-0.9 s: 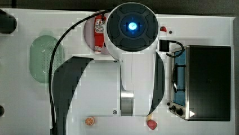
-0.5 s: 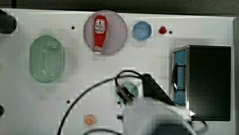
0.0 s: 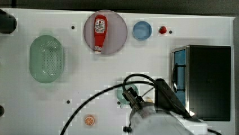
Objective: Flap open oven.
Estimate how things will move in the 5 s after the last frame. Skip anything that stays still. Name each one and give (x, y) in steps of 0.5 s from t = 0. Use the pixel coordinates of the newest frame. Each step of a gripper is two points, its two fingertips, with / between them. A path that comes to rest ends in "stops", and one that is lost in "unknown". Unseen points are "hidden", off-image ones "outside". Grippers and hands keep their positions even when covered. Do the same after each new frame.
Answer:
blue oven door with black handle: (180, 77) (180, 77) (180, 77) (180, 77) (180, 77) (180, 77) (180, 77) (180, 77) (174, 77) (167, 77) (161, 77)
gripper: (145, 113)/(132, 95) (140, 106)/(135, 99) (154, 95)/(147, 91) (180, 92)/(173, 89) (187, 84)/(181, 82) (187, 83)/(180, 82) (186, 82)/(180, 81) (186, 81)/(180, 81) (180, 79)/(174, 80) (164, 77)/(159, 78) (150, 80)/(146, 81)

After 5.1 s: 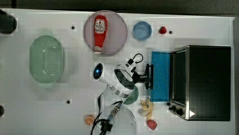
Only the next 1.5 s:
gripper: (149, 80)/(145, 81) (146, 80)/(142, 80) (143, 80)/(139, 79) (129, 69)/(125, 64)

